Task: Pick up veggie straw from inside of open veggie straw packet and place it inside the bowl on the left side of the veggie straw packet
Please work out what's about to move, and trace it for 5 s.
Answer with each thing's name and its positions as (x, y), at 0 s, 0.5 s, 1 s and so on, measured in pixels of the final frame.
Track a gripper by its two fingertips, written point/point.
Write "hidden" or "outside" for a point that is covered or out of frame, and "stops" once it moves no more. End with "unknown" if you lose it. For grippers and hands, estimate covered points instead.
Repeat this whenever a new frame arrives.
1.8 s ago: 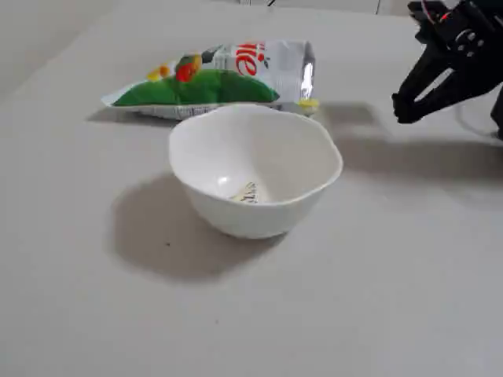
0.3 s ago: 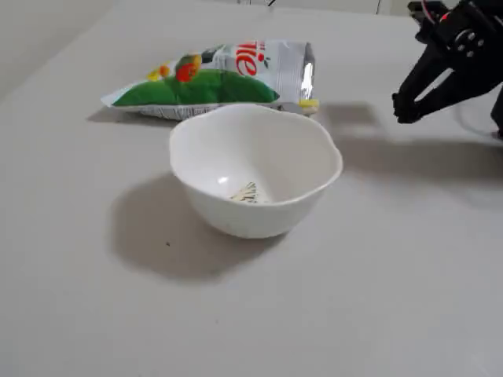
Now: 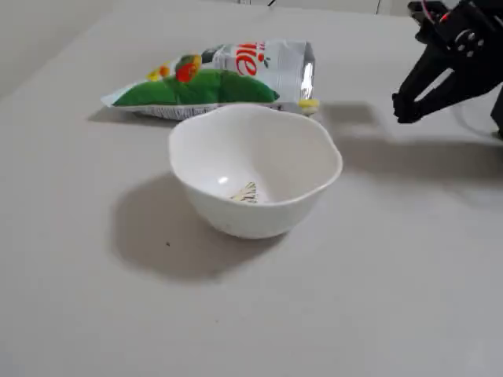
yellow veggie straw: (284, 101) (284, 101) (284, 101) (284, 101) (284, 101) (284, 101) (286, 98) (297, 84) (307, 70) (352, 44) (351, 42)
black robot gripper: (398, 118)/(395, 102) (394, 119)/(391, 102) (354, 100)/(355, 87) (324, 96)/(326, 85) (304, 96)/(307, 83) (301, 99)/(305, 86) (303, 101)/(306, 88) (308, 94)/(309, 84) (313, 86)/(312, 79) (359, 62)/(358, 53) (363, 61)/(360, 51)

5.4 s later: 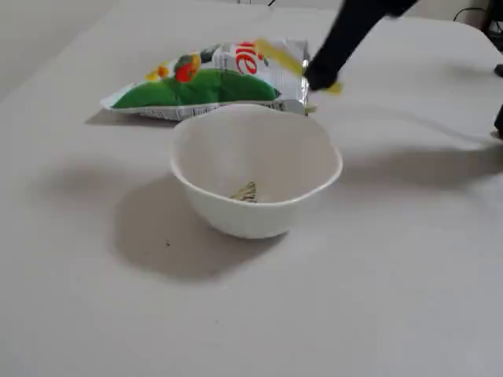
yellow veggie straw: (298, 67) (276, 141) (259, 199) stops
black robot gripper: (314, 86)/(310, 77) (308, 101)/(301, 91) (324, 92)/(316, 83) (395, 31)/(390, 24) (410, 54)/(407, 42) (408, 109)/(404, 93) (409, 125)/(405, 109) stops

